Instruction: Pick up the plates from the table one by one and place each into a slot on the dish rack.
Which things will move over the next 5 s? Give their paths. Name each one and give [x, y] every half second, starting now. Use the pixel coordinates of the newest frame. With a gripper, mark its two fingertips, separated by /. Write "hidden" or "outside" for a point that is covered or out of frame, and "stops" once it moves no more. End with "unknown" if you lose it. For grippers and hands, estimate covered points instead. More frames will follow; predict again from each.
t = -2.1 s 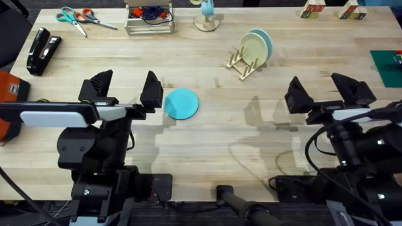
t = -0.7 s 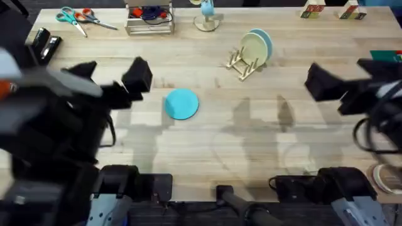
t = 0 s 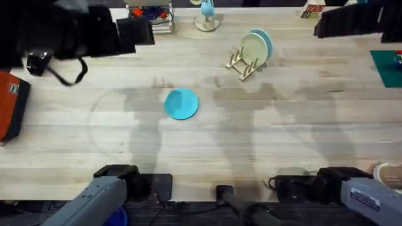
left gripper: [121, 52]/[154, 42] [131, 54]/[158, 47] [141, 56]/[163, 52] [155, 57]/[169, 56] [180, 56]/[183, 56] [166, 61]/[170, 60] [164, 65]/[167, 64] [166, 73]/[169, 72] [169, 83]/[171, 82] [172, 96]/[174, 95] [173, 103]/[175, 101]

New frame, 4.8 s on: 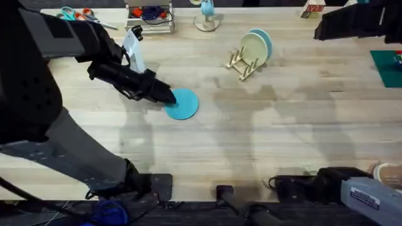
right gripper: [314, 37]/[348, 36] [313, 38]/[347, 37] [313, 38]/[347, 37] [312, 38]/[347, 38] [310, 38]/[349, 39] [309, 37]/[350, 40] [283, 51]/[316, 54] [273, 50]/[305, 63] [256, 62]/[282, 81] [244, 69]/[267, 90] [236, 80]/[255, 98]

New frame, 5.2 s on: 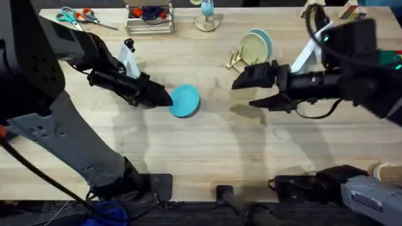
right gripper: [232, 88]/[249, 104] [231, 101]/[247, 116] [230, 106]/[246, 120] [228, 105]/[244, 117] [223, 96]/[238, 108] [211, 95]/[228, 107] [195, 101]/[215, 112] [180, 94]/[198, 104] [173, 94]/[192, 105] [180, 96]/[190, 103] [186, 100]/[189, 102]

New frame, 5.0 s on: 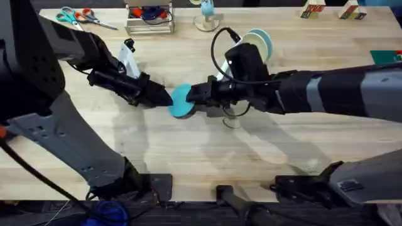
turquoise plate: [182, 100] [182, 100] [183, 99] [180, 94] [179, 95] [190, 75] [206, 44] [231, 14] [249, 9] [251, 11] [258, 16]
left gripper: [171, 105]/[173, 104] [171, 105]/[173, 104] [167, 105]/[169, 104] [144, 86]/[146, 85] [131, 79]/[134, 77] [123, 79]/[139, 74] [114, 81]/[147, 72] [114, 82]/[147, 72] [115, 90]/[148, 79] [118, 114]/[152, 101] [119, 119]/[153, 105]
right gripper: [186, 100]/[189, 102] [187, 100]/[189, 102] [187, 99]/[190, 101] [185, 94]/[188, 96] [184, 94]/[187, 96] [193, 74]/[196, 76] [210, 43]/[213, 45] [235, 18]/[239, 19] [251, 13]/[255, 14] [253, 13]/[257, 15] [259, 16]/[263, 18]

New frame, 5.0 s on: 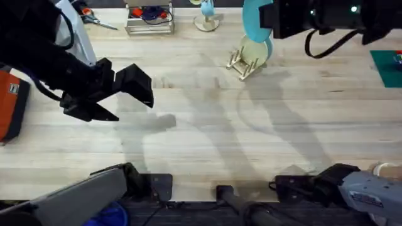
turquoise plate: [258, 16] [252, 30] [251, 39] [250, 44] [249, 48] [247, 53] [248, 52] [251, 43] [260, 20] stops
right gripper: [259, 16]/[263, 18] [252, 30]/[256, 30] [248, 37]/[251, 38] [246, 42]/[249, 42] [244, 46]/[248, 46] [242, 51]/[246, 51] [242, 49]/[246, 49] [246, 41]/[249, 41] [256, 21]/[259, 21] [257, 22]/[261, 21] [257, 24]/[261, 23]

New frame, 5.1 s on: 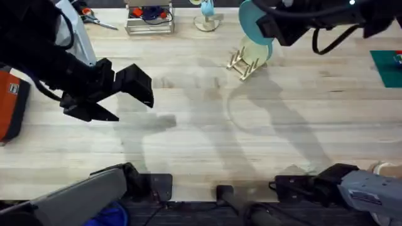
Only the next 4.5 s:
turquoise plate: [258, 21] [254, 29] [255, 29] [253, 33] [251, 40] [250, 44] [249, 49] [247, 56] stops
right gripper: [257, 24]/[261, 23] [259, 31]/[262, 29] [259, 31]/[263, 29] [257, 34]/[260, 32] [253, 40]/[256, 38] [252, 42]/[255, 40] [251, 46]/[254, 45] [248, 53]/[250, 51] [245, 56]/[249, 53] [243, 58]/[249, 54]

